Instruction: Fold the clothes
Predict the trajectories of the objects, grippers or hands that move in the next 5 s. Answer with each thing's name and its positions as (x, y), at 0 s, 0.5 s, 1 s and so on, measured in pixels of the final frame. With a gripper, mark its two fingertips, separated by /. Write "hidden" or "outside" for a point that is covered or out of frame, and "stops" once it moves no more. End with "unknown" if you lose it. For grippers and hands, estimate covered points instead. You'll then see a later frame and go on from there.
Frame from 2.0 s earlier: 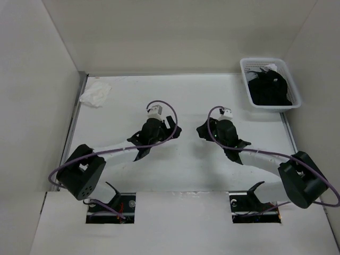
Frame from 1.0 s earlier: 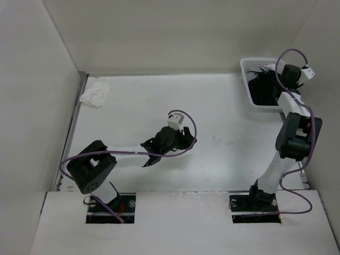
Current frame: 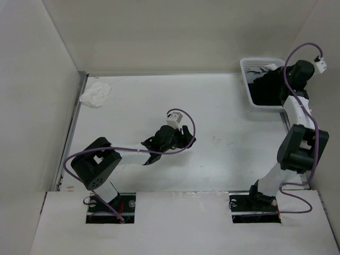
black tank top: (270, 88) (244, 94) (189, 140) (179, 160) (177, 158) (174, 149) (170, 133) (167, 120) stops
robot's left gripper: (187, 137)/(195, 138) (167, 123)/(175, 122) (137, 117)/(145, 114) (149, 134)/(158, 131) (154, 139)/(158, 137) (153, 129)/(154, 128) (150, 122)/(151, 121) (138, 102)/(140, 100) (143, 130)/(148, 127) (146, 137)/(149, 135) (146, 132)/(147, 132)
robot's right gripper: (285, 67)/(285, 67) (287, 32)/(287, 32) (197, 54)/(197, 54) (194, 76)/(194, 76) (178, 160)/(184, 158) (176, 136)/(185, 137) (180, 125)/(180, 125) (206, 80)/(206, 80) (170, 128)/(172, 128) (162, 136)/(169, 134) (168, 137)/(168, 137)

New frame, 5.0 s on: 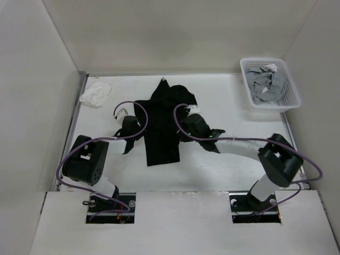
black tank top: (165, 119) (166, 124) (166, 124) (166, 124) (166, 124) (166, 124) (167, 124) (170, 119) (173, 106) (173, 118) (169, 87)
robot's left gripper: (143, 129)/(144, 129) (138, 129)/(139, 128) (134, 136)/(138, 133) (131, 153)/(137, 150) (132, 163)/(138, 159) (136, 164)/(143, 160) (140, 163)/(142, 162) (132, 118)/(133, 118) (68, 67)/(69, 66) (103, 41)/(104, 40) (105, 23)/(106, 22)
robot's right gripper: (178, 134)/(178, 134) (207, 139)/(209, 140) (202, 135)/(210, 136) (199, 139)/(204, 139) (204, 138)/(204, 138) (209, 137)/(209, 137) (207, 138)/(207, 138) (215, 127)/(215, 127) (272, 72)/(272, 72) (250, 47)/(250, 47) (222, 15)/(222, 15)

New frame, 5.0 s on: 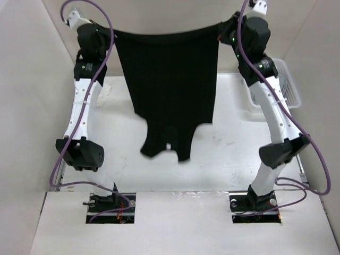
black tank top: (169, 86) (171, 43) (172, 104) (174, 129) (176, 119) (179, 112) (181, 105) (181, 105) (181, 105) (174, 110) (173, 110)
robot's left gripper: (110, 30)/(111, 29) (96, 22)/(96, 21) (117, 110)/(117, 110) (116, 141)/(117, 141) (130, 91)/(131, 90) (137, 79)/(141, 74) (133, 118)/(138, 114) (137, 123)/(141, 119) (138, 122)/(139, 121) (131, 132)/(131, 131) (131, 132)/(132, 131)
robot's right gripper: (220, 23)/(220, 23) (237, 23)/(237, 23) (221, 127)/(221, 127) (212, 169)/(212, 169) (227, 105)/(227, 105) (219, 76)/(223, 78) (214, 107)/(214, 107) (217, 130)/(220, 132) (216, 134)/(222, 138) (213, 133)/(215, 135) (210, 131)/(211, 132)

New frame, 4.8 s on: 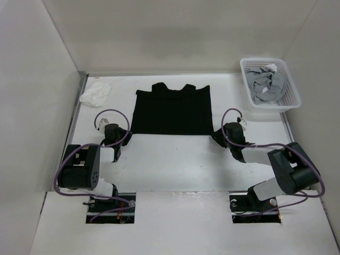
black tank top: (173, 110) (173, 110) (173, 110) (173, 110) (173, 110) (171, 124) (171, 133) (172, 137) (174, 123) (176, 121) (177, 124)
robot's left gripper: (131, 132)/(132, 131) (131, 132)/(132, 131) (131, 133)/(132, 132) (131, 133)/(132, 132) (131, 131)/(131, 130) (117, 103)/(118, 103) (95, 110)/(96, 110) (126, 118)/(127, 117) (129, 97)/(130, 96) (129, 115)/(130, 114) (131, 130)/(132, 129)
robot's right gripper: (212, 134)/(214, 136) (210, 131)/(211, 132) (212, 133)/(212, 133) (210, 130)/(212, 132) (211, 131)/(211, 131) (224, 116)/(224, 116) (234, 128)/(234, 128) (215, 117)/(215, 117) (212, 89)/(212, 89) (217, 111)/(217, 111) (223, 121)/(223, 121)

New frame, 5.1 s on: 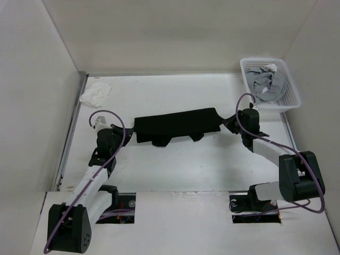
black tank top: (177, 125) (171, 126) (165, 128) (159, 130) (161, 130) (171, 134) (187, 138) (183, 138) (181, 138) stops
robot's left gripper: (131, 130)/(132, 129) (132, 135)/(134, 133) (149, 136)/(151, 134) (132, 135)/(134, 132) (140, 133)/(142, 130) (149, 133)/(151, 131) (153, 133)/(156, 131) (140, 130)/(143, 127) (164, 129)/(168, 127) (162, 132)/(165, 130) (146, 128)/(153, 124)
robot's right gripper: (223, 121)/(223, 121) (222, 122)/(227, 127) (216, 127)/(217, 127) (206, 137)/(212, 141) (194, 132)/(197, 134) (205, 138)/(205, 138) (207, 123)/(207, 123) (165, 127)/(169, 126) (186, 126)/(186, 126) (195, 145)/(195, 145) (199, 126)/(204, 127)

